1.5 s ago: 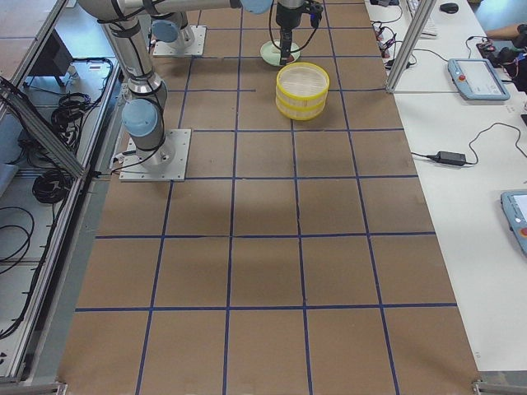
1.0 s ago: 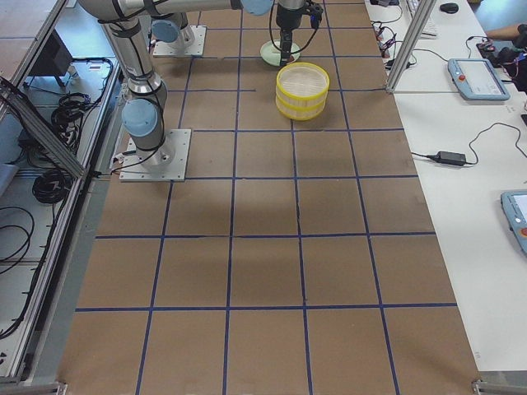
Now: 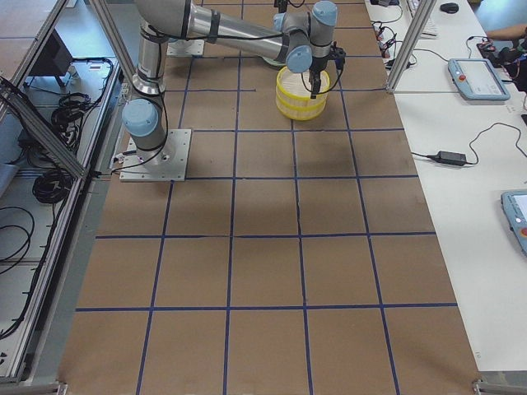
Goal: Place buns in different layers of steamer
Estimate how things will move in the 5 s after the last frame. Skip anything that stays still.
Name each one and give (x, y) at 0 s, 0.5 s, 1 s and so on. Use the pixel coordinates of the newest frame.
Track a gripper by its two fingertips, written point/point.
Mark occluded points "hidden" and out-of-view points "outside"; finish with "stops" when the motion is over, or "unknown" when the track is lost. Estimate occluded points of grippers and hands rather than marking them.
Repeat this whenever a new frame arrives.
yellow steamer layer: (302, 85) (303, 85) (304, 86) (306, 86) (306, 101) (307, 115) (307, 126) (307, 128) (307, 129) (308, 126) (309, 119)
right gripper: (314, 99)/(315, 93) (311, 100)/(312, 95) (309, 102)/(310, 97) (306, 104)/(307, 100) (310, 118)/(310, 114) (313, 133)/(314, 129) (315, 144)/(316, 140) (315, 145)/(316, 142) (315, 147)/(315, 144) (315, 144)/(315, 141) (315, 137)/(315, 134)
left gripper: (279, 35)/(282, 31) (281, 39)/(284, 36) (282, 44)/(285, 40) (284, 49)/(286, 44) (290, 44)/(292, 39) (297, 39)/(298, 34) (301, 39)/(302, 34) (301, 53)/(302, 47) (301, 66)/(302, 61) (301, 70)/(302, 64) (301, 65)/(302, 60)

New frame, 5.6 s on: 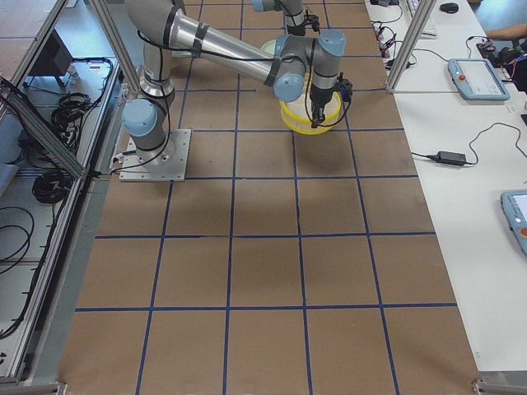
yellow steamer layer: (310, 110) (308, 100) (306, 89) (306, 84) stops
brown bun: hidden hidden hidden hidden hidden hidden hidden (313, 60) (313, 66) (312, 72) (312, 72)
right gripper: (315, 128)/(315, 125) (310, 117)/(310, 113) (304, 105)/(305, 102) (302, 100)/(303, 97) (301, 101)/(302, 98) (302, 102)/(303, 97) (303, 102)/(304, 96) (296, 81)/(297, 76) (290, 76)/(292, 71) (285, 73)/(287, 68) (286, 73)/(288, 68)
left gripper: (301, 60)/(302, 54) (296, 58)/(298, 52) (292, 55)/(293, 50) (290, 55)/(291, 50) (290, 52)/(291, 47) (297, 46)/(299, 41) (306, 39)/(307, 34) (310, 59)/(316, 56) (309, 57)/(320, 54) (307, 53)/(323, 49) (310, 46)/(322, 45)

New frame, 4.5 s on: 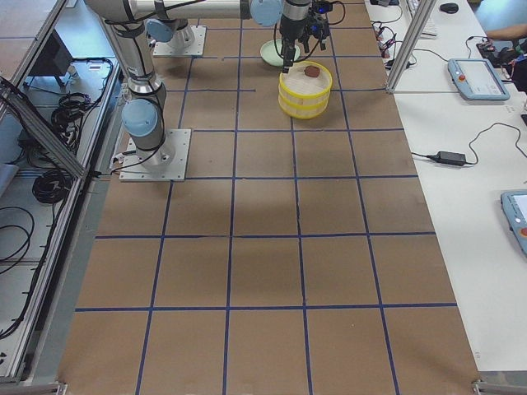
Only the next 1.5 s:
left gripper: (307, 53)/(323, 49) (310, 46)/(322, 45) (313, 39)/(322, 40) (315, 32)/(321, 35)

